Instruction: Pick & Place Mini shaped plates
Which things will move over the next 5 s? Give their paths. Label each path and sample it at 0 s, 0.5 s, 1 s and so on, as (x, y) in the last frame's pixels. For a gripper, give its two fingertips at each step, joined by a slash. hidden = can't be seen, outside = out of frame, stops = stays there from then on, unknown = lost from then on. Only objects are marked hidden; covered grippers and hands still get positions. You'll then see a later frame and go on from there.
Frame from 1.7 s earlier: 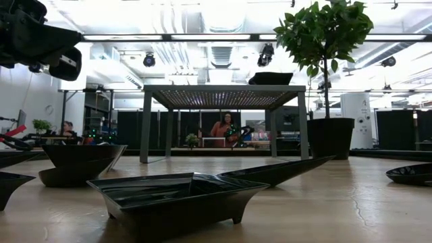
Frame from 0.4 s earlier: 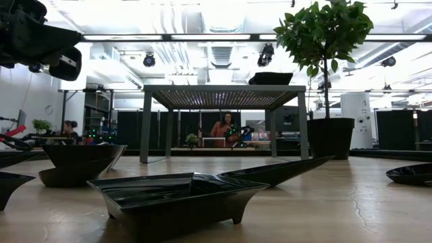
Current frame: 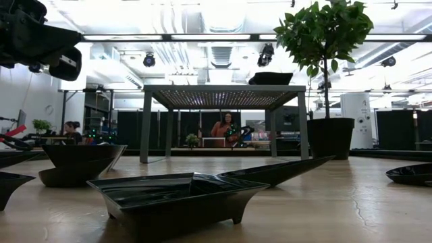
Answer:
black square mini dish: hidden hidden hidden hidden hidden (428, 73) (329, 16) (246, 47) (236, 57) (227, 67) (226, 76)
robot's right gripper: outside outside outside outside outside outside (337, 23)/(337, 23) (260, 49)/(260, 49) (231, 54)/(231, 54) (230, 68)/(230, 68) (232, 73)/(232, 73)

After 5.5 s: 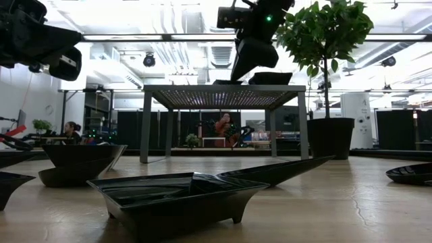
black square mini dish: hidden hidden hidden hidden hidden hidden hidden hidden (402, 9) (289, 12) (249, 29)
robot's right gripper: (234, 79)/(234, 77) (232, 74)/(231, 71) (254, 49)/(252, 47) (330, 4)/(319, 10) outside outside outside outside outside (302, 1)/(301, 1) (252, 15)/(252, 15)

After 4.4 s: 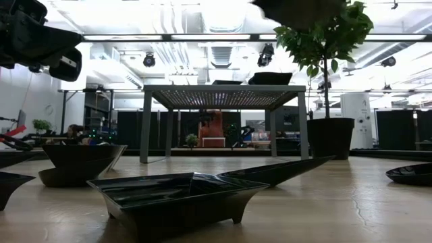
black square mini dish: (297, 8) (257, 25) (230, 50) (227, 68) (226, 77) (224, 78) (225, 80) (226, 82) stops
robot's right gripper: outside (258, 9)/(258, 9) (236, 48)/(236, 48) (233, 66)/(233, 66) (232, 76)/(232, 76) (228, 75)/(228, 75) (229, 75)/(227, 72) (229, 63)/(226, 60) (276, 53)/(271, 53) (357, 52)/(348, 53) (428, 94)/(414, 93)

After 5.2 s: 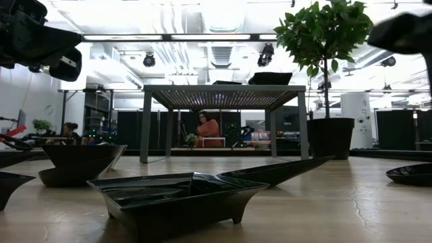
black oval mini dish: (417, 174) (417, 174) (417, 173) (397, 130) (315, 48) (243, 25) (222, 50) (218, 71) hidden hidden hidden
robot's right gripper: outside outside outside outside (316, 33)/(315, 33) (240, 31)/(240, 31) (220, 52)/(220, 52) (219, 72)/(219, 72) (218, 85)/(218, 85) (221, 90)/(221, 90) (223, 93)/(222, 92)

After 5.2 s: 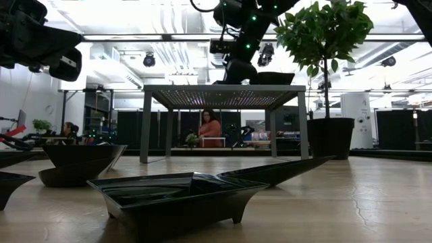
robot's right gripper: (223, 93)/(222, 92) (221, 84)/(221, 82) (219, 55)/(218, 54) (234, 19)/(232, 20) (247, 22)/(244, 24) (268, 101)/(264, 101) (295, 145)/(287, 144) (298, 163)/(287, 160) (288, 174)/(282, 171) (286, 167)/(285, 166) (285, 165)/(277, 160)

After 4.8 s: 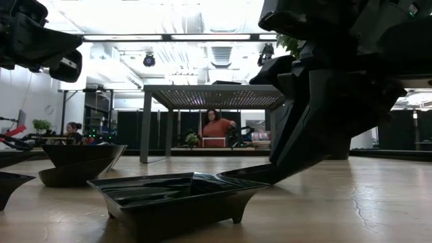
black oval mini dish: (273, 172) (275, 172) (279, 169) (254, 130) (227, 51) (223, 44) (221, 66) hidden hidden hidden hidden
robot's right gripper: (285, 165)/(280, 161) (290, 183)/(281, 176) (284, 176)/(281, 174) (264, 136)/(263, 136) (224, 38)/(224, 38) (219, 48)/(219, 48) (218, 73)/(218, 73) (214, 86)/(214, 86) (218, 89)/(218, 89) stops

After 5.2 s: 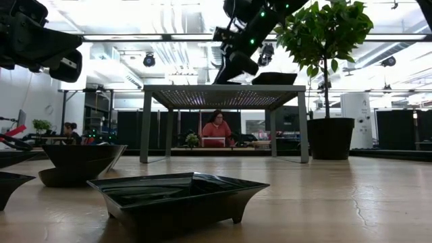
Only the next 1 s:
robot's right gripper: (215, 84)/(215, 82) (223, 53)/(222, 53) (240, 30)/(240, 30)

